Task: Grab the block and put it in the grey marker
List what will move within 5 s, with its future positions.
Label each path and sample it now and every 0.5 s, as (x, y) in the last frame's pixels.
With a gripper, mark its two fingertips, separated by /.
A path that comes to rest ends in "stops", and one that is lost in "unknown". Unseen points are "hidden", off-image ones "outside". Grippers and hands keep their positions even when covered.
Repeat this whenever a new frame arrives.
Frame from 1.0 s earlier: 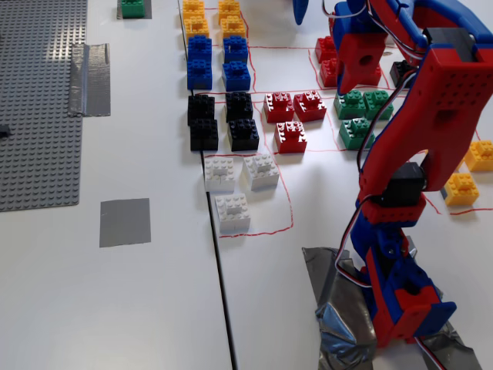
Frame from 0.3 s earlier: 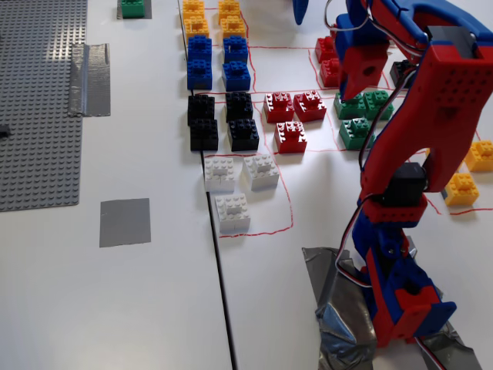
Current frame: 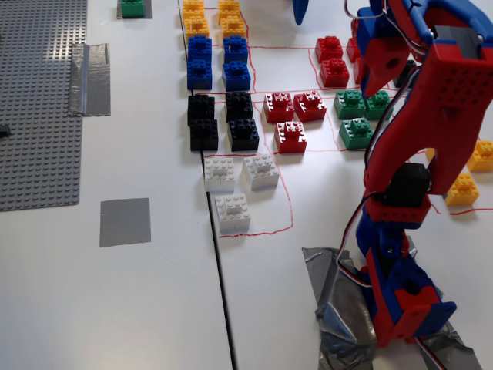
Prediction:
blue block: hidden (421, 103) (421, 103) (421, 103) (421, 103) (421, 103) (421, 103) (421, 103) (421, 96) (405, 60) (333, 51)
red and blue gripper: (364, 92)/(368, 96) (441, 96)/(453, 100) (439, 94)/(468, 100) (434, 89)/(465, 96) (426, 85)/(459, 94) (418, 84)/(450, 94) (411, 93)/(443, 102) (410, 98)/(441, 106) (409, 91)/(437, 99) (389, 53)/(420, 65) (313, 50)/(348, 62)

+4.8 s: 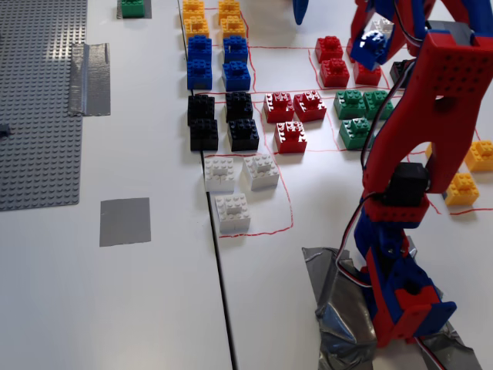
blue block: (370, 49) (277, 54) (215, 106) (193, 140) (171, 173) (149, 206) (140, 214) (132, 220) (129, 224) stops
red and blue gripper: (350, 48)/(384, 60) (256, 54)/(293, 66) (192, 108)/(233, 117) (172, 139)/(210, 150) (151, 170)/(187, 183) (131, 201)/(164, 217) (123, 207)/(152, 226) (114, 205)/(141, 228) (109, 189)/(132, 212) (132, 160)/(143, 168) (208, 104)/(217, 111)

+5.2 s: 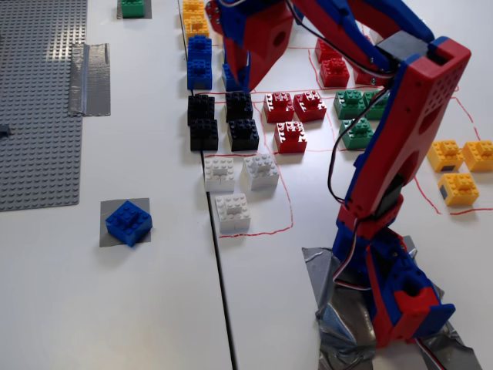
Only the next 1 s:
red and blue gripper: (240, 86)/(248, 93) (350, 58)/(354, 62) (371, 76)/(375, 81)

